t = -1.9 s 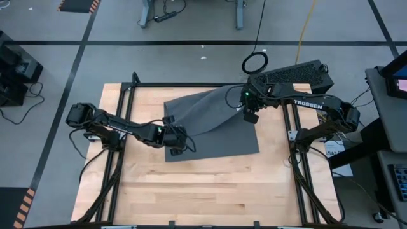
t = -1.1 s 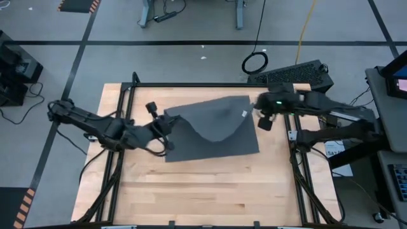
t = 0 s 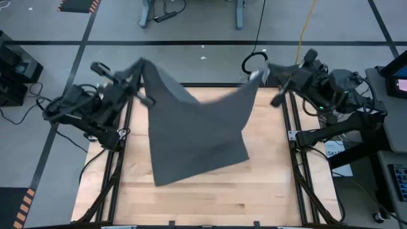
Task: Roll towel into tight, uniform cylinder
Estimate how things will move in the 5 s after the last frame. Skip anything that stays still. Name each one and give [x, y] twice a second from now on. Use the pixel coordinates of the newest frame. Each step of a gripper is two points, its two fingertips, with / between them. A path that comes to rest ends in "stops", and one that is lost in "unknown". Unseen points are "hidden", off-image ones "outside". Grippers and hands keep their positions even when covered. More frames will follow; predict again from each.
gray towel: [198, 129] [200, 128] [203, 134] [204, 139] [202, 134] [201, 127] [201, 127] [201, 130] [202, 128] [203, 123] [203, 123]
robot's left gripper: [143, 58]/[143, 58] [167, 66]/[168, 67] [181, 97]/[181, 98] [189, 115]/[189, 115] [168, 74]/[169, 75] [166, 69]/[166, 69] [168, 79]/[169, 79] [176, 94]/[176, 95] [163, 69]/[163, 69] [165, 62]/[165, 62] [167, 68]/[167, 68]
robot's right gripper: [267, 64]/[267, 64] [256, 65]/[256, 65] [254, 94]/[254, 94] [241, 101]/[241, 101] [247, 100]/[247, 100] [252, 77]/[252, 77] [248, 71]/[248, 71] [247, 95]/[247, 95] [250, 66]/[250, 66] [243, 64]/[243, 64] [241, 69]/[241, 69]

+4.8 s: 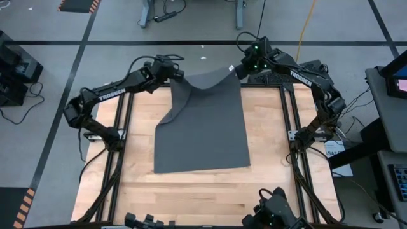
robot's left gripper: [170, 66]/[170, 66] [165, 68]/[165, 68] [165, 63]/[165, 63] [164, 59]/[165, 59] [168, 70]/[174, 72] [163, 121]/[168, 125] [161, 152]/[167, 154] [153, 167]/[160, 167] [152, 167]/[159, 168] [155, 169]/[162, 170] [156, 168]/[160, 170]
robot's right gripper: [241, 66]/[241, 66] [241, 70]/[241, 70] [248, 75]/[253, 73] [244, 111]/[248, 109] [243, 142]/[248, 140] [244, 152]/[249, 151] [246, 160]/[251, 159] [248, 165]/[252, 162] [246, 161]/[250, 158] [239, 163]/[243, 161] [231, 159]/[236, 157]

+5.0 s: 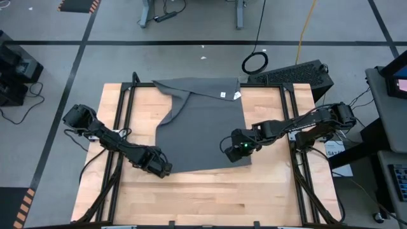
gray towel: [202, 125] [200, 125] [199, 125] [198, 124] [197, 125] [196, 128] [196, 131] [193, 114] [194, 103] [205, 95] [210, 79]
robot's left gripper: [156, 168]/[160, 170] [156, 167]/[156, 167] [154, 166]/[154, 166] [156, 161]/[156, 161] [152, 159]/[152, 159] [153, 159]/[153, 159] [157, 161]/[157, 161] [155, 100]/[155, 100] [149, 69]/[149, 69] [152, 22]/[152, 22] [153, 14]/[153, 14]
robot's right gripper: [231, 159]/[236, 157] [240, 164]/[245, 162] [244, 165]/[251, 165] [238, 171]/[242, 170] [239, 169]/[246, 168] [239, 168]/[242, 168] [234, 171]/[234, 171] [244, 106]/[244, 106] [254, 79]/[254, 79] [261, 29]/[261, 29] [272, 6]/[272, 6]

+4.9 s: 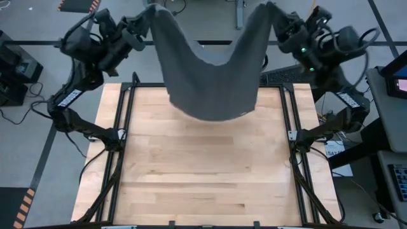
gray towel: [212, 73] [205, 101] [200, 127] [200, 139] [200, 152] [200, 162] stops
robot's left gripper: [152, 6]/[152, 6] [154, 91]/[154, 91] [144, 127]/[144, 127] [149, 159]/[149, 159] [150, 170]/[151, 174] [162, 146]/[166, 152] [172, 111]/[178, 116] [172, 99]/[179, 104] [172, 95]/[180, 98] [175, 99]/[180, 102] [175, 102]/[176, 103]
robot's right gripper: [271, 3]/[271, 2] [254, 73]/[254, 73] [246, 133]/[246, 133] [250, 169]/[251, 169] [253, 183]/[256, 175] [236, 140]/[242, 133] [243, 126]/[248, 119] [247, 129]/[254, 123] [244, 129]/[251, 123] [246, 125]/[254, 119] [246, 121]/[254, 116]

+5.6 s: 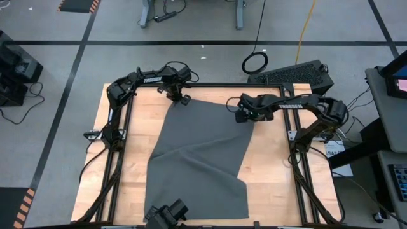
gray towel: [198, 162] [198, 162] [202, 154] [205, 142] [208, 134] [209, 138] stops
robot's left gripper: [175, 101]/[175, 101] [175, 102]/[175, 102] [176, 92]/[176, 92] [175, 76]/[175, 76] [175, 72]/[175, 72] [169, 79]/[175, 81] [169, 98]/[175, 102] [170, 125]/[175, 132] [174, 157]/[180, 164] [157, 178]/[164, 183] [155, 187]/[162, 192]
robot's right gripper: [244, 119]/[253, 119] [249, 118]/[253, 118] [246, 101]/[246, 101] [246, 82]/[246, 82] [244, 77]/[244, 77] [242, 84]/[247, 83] [246, 102]/[252, 101] [237, 125]/[243, 124] [238, 156]/[244, 155] [239, 162]/[245, 162] [230, 168]/[236, 168]

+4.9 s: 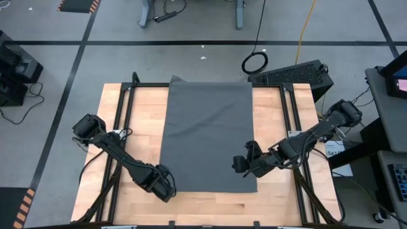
gray towel: [209, 138] [209, 138] [209, 138] [210, 139] [212, 139] [214, 138] [216, 137] [218, 136] stops
robot's left gripper: [154, 186]/[162, 191] [156, 187]/[162, 192] [157, 189]/[159, 190] [161, 192]/[161, 192] [169, 193]/[169, 193] [185, 186]/[185, 186] [189, 184]/[189, 184] [193, 187]/[193, 187] [192, 183]/[193, 185] [190, 173]/[188, 187] [196, 179]/[192, 190]
robot's right gripper: [232, 167]/[238, 166] [228, 170]/[233, 169] [227, 170]/[232, 170] [227, 170]/[232, 169] [218, 176]/[219, 172] [206, 188]/[208, 181] [193, 191]/[197, 183] [190, 189]/[193, 181] [193, 186]/[193, 186] [198, 191]/[198, 191] [202, 197]/[202, 197]

